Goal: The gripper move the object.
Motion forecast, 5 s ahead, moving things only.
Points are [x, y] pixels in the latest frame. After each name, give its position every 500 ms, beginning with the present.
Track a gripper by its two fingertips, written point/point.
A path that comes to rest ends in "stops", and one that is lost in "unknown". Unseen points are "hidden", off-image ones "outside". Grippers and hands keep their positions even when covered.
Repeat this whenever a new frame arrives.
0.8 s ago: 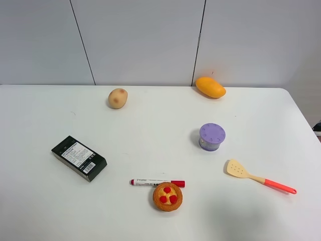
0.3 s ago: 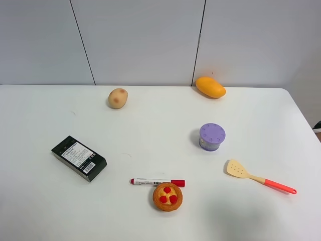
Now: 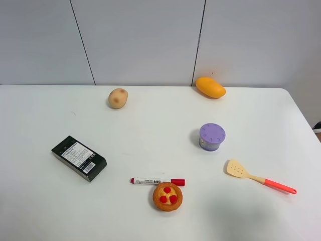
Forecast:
purple lidded can: [212, 137] [212, 137] [212, 137] [212, 137] [212, 137] [214, 134] [207, 129] [156, 123] [133, 136] [126, 150] [125, 157]
black robot gripper: outside [289, 117]/[311, 125] [233, 122]/[260, 119] [207, 132]/[235, 123] [204, 143]/[230, 132] [203, 144]/[228, 133] [195, 140]/[219, 128] [145, 136]/[168, 121] [122, 150]/[145, 133] [116, 165]/[139, 147] [112, 168]/[138, 148]

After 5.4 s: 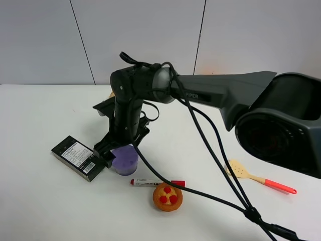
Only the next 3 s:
black robot gripper: [108, 167]/[137, 146] [156, 91]/[194, 73] [245, 21]/[296, 4] outside outside outside outside

